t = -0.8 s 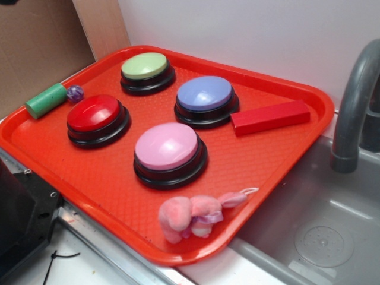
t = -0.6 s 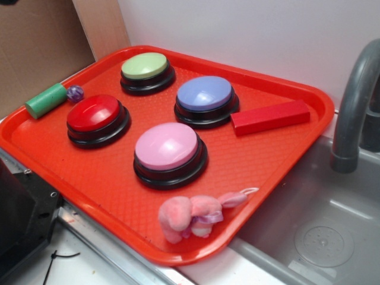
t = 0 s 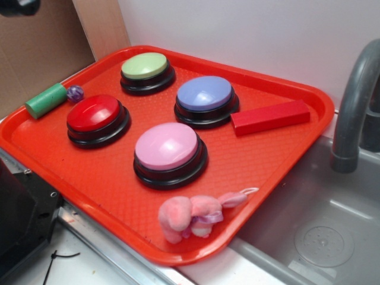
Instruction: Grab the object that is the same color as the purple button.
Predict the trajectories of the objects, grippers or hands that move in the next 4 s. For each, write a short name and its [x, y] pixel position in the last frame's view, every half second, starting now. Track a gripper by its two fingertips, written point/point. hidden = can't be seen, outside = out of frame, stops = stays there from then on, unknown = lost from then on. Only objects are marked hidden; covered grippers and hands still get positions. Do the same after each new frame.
purple marbled ball: [75, 94] [75, 94] [75, 94] [75, 94] [75, 94] [75, 94] [83, 77] [94, 59] [99, 58]
robot's right gripper: outside/[25, 8] [25, 51]/[76, 36] [52, 85]/[92, 63] [62, 99]/[93, 76] [64, 109]/[94, 87] [72, 106]/[92, 92] [76, 91]/[102, 80] [96, 68]/[125, 60] [102, 64]/[122, 67]

